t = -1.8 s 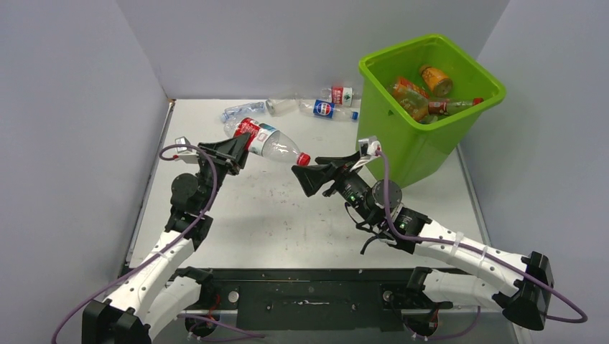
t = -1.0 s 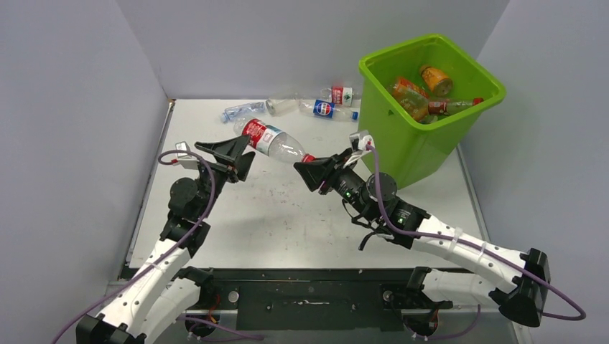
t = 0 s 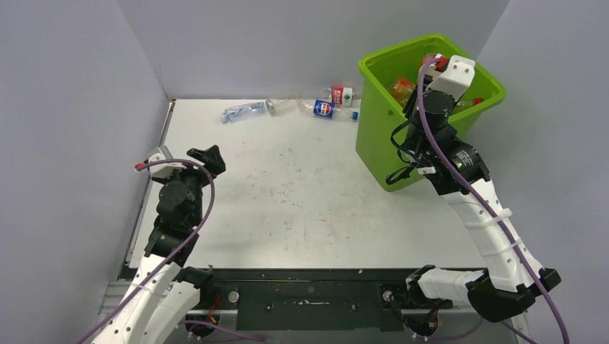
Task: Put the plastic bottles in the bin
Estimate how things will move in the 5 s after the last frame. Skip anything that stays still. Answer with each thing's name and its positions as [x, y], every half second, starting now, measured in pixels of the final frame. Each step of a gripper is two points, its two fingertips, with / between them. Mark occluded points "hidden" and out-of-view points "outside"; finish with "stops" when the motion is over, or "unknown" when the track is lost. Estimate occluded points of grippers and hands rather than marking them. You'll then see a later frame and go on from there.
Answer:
clear bottle with red and teal label: [434, 65] hidden [430, 116] stops
crushed bluish bottle: [245, 112] [245, 112] [245, 112] [245, 112] [245, 112] [244, 108] [244, 104] [243, 113] [219, 98] [248, 133] [276, 170]
robot's left gripper: [191, 159]/[214, 146] [192, 160]/[215, 146] [198, 162]/[217, 144] [227, 151]/[234, 128] [235, 128]/[237, 106] [239, 113]/[240, 96] [244, 107]/[245, 98] [245, 110]/[245, 108] [213, 104]/[213, 101] [253, 128]/[256, 130] [282, 176]/[284, 179]
robot's right gripper: [424, 92]/[434, 96] [402, 79]/[435, 91] [299, 136]/[331, 128] [294, 186]/[321, 177] [300, 197]/[326, 187] [298, 205]/[323, 195] [300, 204]/[325, 194] [300, 203]/[326, 194] [292, 188]/[320, 177] [289, 150]/[317, 133] [278, 156]/[306, 135]

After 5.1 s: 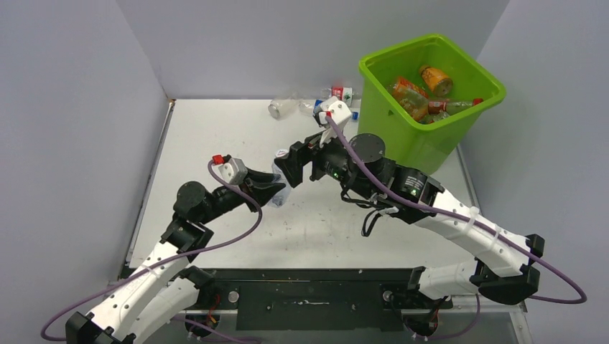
crushed bluish bottle: [281, 178] [284, 175] [287, 172] hidden hidden [411, 103] stops
clear jar with silver lid: [284, 105] [284, 105] [284, 105] [284, 105] [284, 105] [284, 105] [284, 105] [284, 105] [285, 105] [285, 105] [275, 85]
robot's left gripper: [282, 178]/[284, 181] [280, 181]/[282, 184] [264, 167]/[283, 189] [242, 157]/[266, 167] [230, 157]/[255, 161] [247, 150]/[267, 140] [260, 123]/[277, 110] [267, 98]/[288, 105] [271, 111]/[289, 120] [277, 109]/[286, 114] [268, 107]/[278, 111]
robot's right gripper: [275, 159]/[302, 141] [271, 162]/[284, 154] [293, 127]/[303, 122] [459, 48]/[472, 54] [390, 47]/[428, 61] [313, 131]/[344, 122] [310, 188]/[335, 179] [310, 203]/[333, 194] [308, 204]/[331, 194] [309, 204]/[331, 195] [307, 197]/[330, 187]

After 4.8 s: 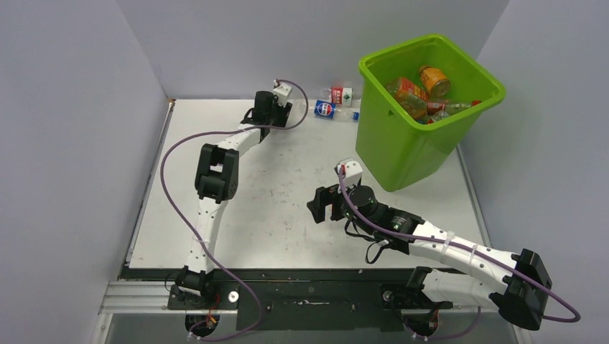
clear jar with silver lid: [284, 105] [261, 53] [268, 131] [272, 164] [273, 167] [285, 167] [303, 162] [305, 158] [304, 165] [296, 171] [290, 182]
robot's left gripper: [275, 112]/[285, 117] [248, 69]/[263, 75] [246, 152]/[257, 166] [253, 171]/[263, 187] [254, 175]/[264, 191] [250, 168]/[268, 195] [268, 164]/[268, 172] [289, 155]/[282, 170] [309, 151]/[301, 166] [314, 156]/[308, 170] [288, 147]/[297, 166]
robot's right gripper: [309, 203]/[332, 194] [305, 174]/[330, 164] [315, 138]/[334, 124] [285, 157]/[300, 147] [273, 159]/[289, 151] [272, 162]/[284, 157] [322, 156]/[327, 144] [315, 160]/[323, 147] [302, 174]/[314, 156] [305, 187]/[323, 161] [316, 190]/[335, 164]

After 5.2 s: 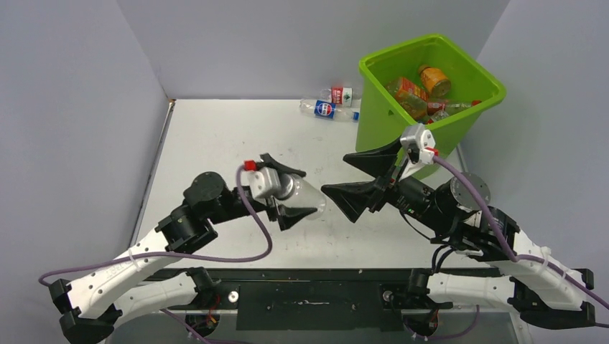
clear jar with silver lid: [300, 195] [288, 216] [290, 213] [299, 189] [294, 192] [292, 190] [294, 187] [297, 185] hidden hidden [421, 109]
large orange-label bottle: [409, 97] [409, 97] [409, 97] [409, 97] [409, 97] [409, 97] [409, 97] [409, 97] [409, 97] hidden [412, 84]
robot's left gripper: [306, 175]/[316, 204] [299, 200]/[301, 230] [299, 194]/[304, 225] [314, 173]/[310, 195] [313, 178]/[308, 194] [307, 173]/[303, 192] [312, 172]/[308, 189] [260, 150]/[268, 180] [220, 151]/[249, 153] [214, 156]/[243, 155] [220, 159]/[247, 154]
robot's right gripper: [319, 184]/[338, 158] [303, 204]/[323, 185] [304, 213]/[321, 198] [331, 214]/[342, 183] [295, 218]/[309, 189] [289, 218]/[304, 192] [276, 211]/[289, 189] [316, 145]/[339, 131] [422, 29]/[454, 41] [416, 38]/[447, 53] [328, 93]/[364, 93]

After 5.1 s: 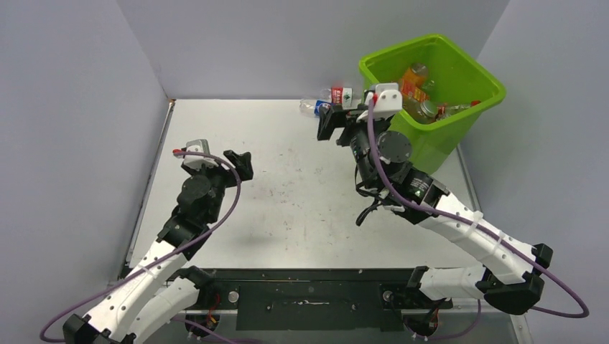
Pepsi bottle: [328, 110] [328, 110] [328, 110] [330, 111] [327, 115] [308, 116] [277, 119] [273, 143] [273, 157] [272, 155] [300, 125]
robot's left gripper: [221, 158]/[247, 153] [261, 150]/[280, 136] [293, 126]/[304, 109] [311, 115]/[318, 98] [315, 110]/[316, 107] [292, 120]/[292, 118] [256, 112]/[256, 111] [252, 132]/[251, 132] [259, 139]/[258, 139] [256, 139]/[255, 139] [260, 142]/[258, 143]
robot's right gripper: [322, 107]/[356, 104] [319, 180]/[347, 173] [328, 205]/[352, 200] [332, 205]/[356, 200] [338, 202]/[363, 198] [337, 198]/[362, 193] [319, 180]/[346, 171] [296, 190]/[316, 174] [289, 196]/[295, 190] [285, 200]/[303, 181] [282, 195]/[286, 192]

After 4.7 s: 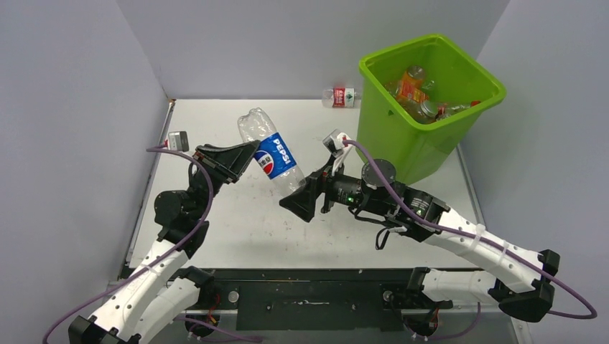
clear jar with silver lid: [421, 109] [421, 109] hidden hidden hidden hidden hidden hidden hidden hidden [290, 122]
Pepsi bottle: [273, 158] [325, 93] [491, 20] [447, 68] [427, 88] [425, 94] [394, 96] [336, 98] [301, 99] [291, 101] [283, 102]
green bin: [426, 109] [426, 109] [426, 109] [426, 109] [426, 109] [423, 113] [390, 115] [333, 115] [301, 115] [292, 116] [285, 117]
large orange-label bottle: [410, 86] [410, 86] [410, 86] hidden [410, 86] [410, 90] [379, 92] [320, 93] [287, 94] [277, 97] [268, 99]
slim clear bottle with red cap: [451, 110] [451, 110] hidden [451, 110] [451, 110] hidden hidden [336, 111] [330, 112] [320, 112] [310, 113]
robot's left gripper: [258, 141]/[257, 142] [249, 141]/[247, 143] [248, 150]/[252, 145] [239, 158]/[245, 156] [249, 166]/[257, 163] [255, 169]/[263, 166] [253, 170]/[261, 168] [240, 178]/[249, 174] [222, 184]/[235, 177] [222, 184]/[236, 177] [210, 183]/[227, 176]
robot's right gripper: [280, 200]/[297, 184] [311, 147]/[320, 142] [449, 63]/[462, 68] [387, 62]/[421, 67] [361, 89]/[393, 86] [369, 91]/[382, 89] [334, 91]/[339, 90] [273, 102]/[278, 100] [225, 107]/[230, 106] [217, 103]/[244, 95] [408, 44]/[430, 57]

